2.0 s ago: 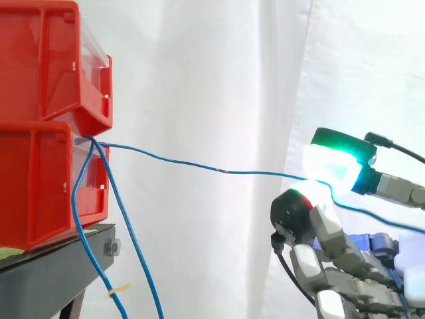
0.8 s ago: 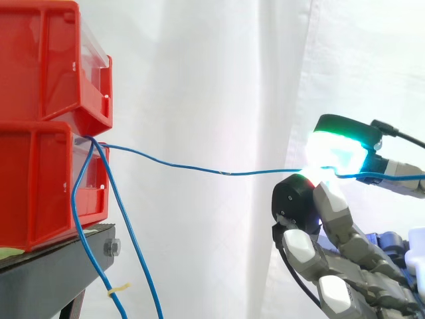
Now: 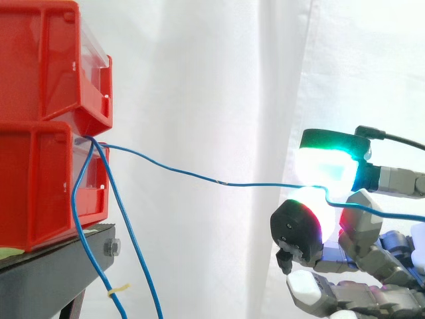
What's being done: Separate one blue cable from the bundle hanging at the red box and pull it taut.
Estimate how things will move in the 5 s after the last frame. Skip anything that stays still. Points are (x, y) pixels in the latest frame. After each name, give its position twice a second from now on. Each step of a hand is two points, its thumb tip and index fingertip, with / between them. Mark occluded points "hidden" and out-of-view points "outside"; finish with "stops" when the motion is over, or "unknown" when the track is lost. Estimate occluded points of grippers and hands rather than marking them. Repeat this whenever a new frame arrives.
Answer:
blue cable: (263, 185) (263, 179) (263, 180) (262, 181) (257, 212) (245, 213) (239, 204) (238, 198) (247, 194) (256, 189) (260, 185)
robot hand with glowing fingertips: (317, 176)/(313, 201) (315, 167)/(309, 191) (312, 166)/(307, 190) (305, 163)/(301, 187) (316, 216)/(316, 243) (312, 238)/(306, 263) (303, 233)/(296, 255) (302, 227)/(294, 248) (303, 211)/(294, 233) (303, 195)/(294, 217) (304, 182)/(292, 206)

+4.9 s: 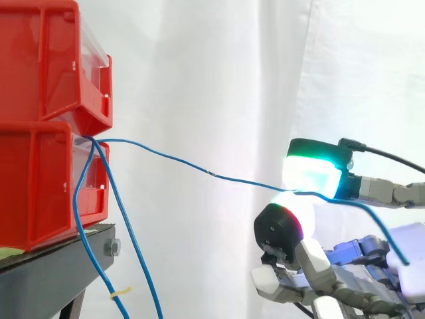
blue cable: (263, 185) (248, 182) (233, 178) (231, 181) (232, 185) (233, 186) (234, 189) (236, 184) (237, 186) (238, 185) (240, 191)
robot hand with glowing fingertips: (304, 182)/(294, 205) (304, 182)/(287, 210) (304, 183)/(281, 216) (305, 189)/(282, 222) (305, 198)/(284, 229) (304, 198)/(284, 232) (305, 207)/(290, 227) (304, 198)/(292, 225) (304, 201)/(293, 224) (305, 197)/(293, 223) (306, 203)/(296, 227)

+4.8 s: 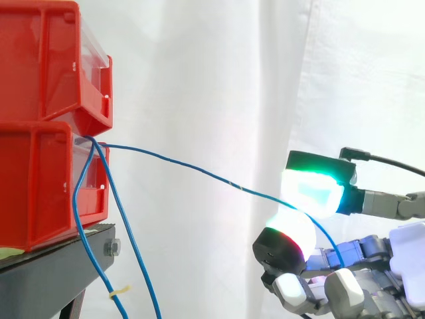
blue cable: (238, 187) (243, 198) (251, 204) (260, 206) (265, 208) stops
robot hand with glowing fingertips: (305, 199)/(294, 223) (307, 209)/(298, 232) (311, 212)/(304, 235) (316, 211)/(310, 233) stops

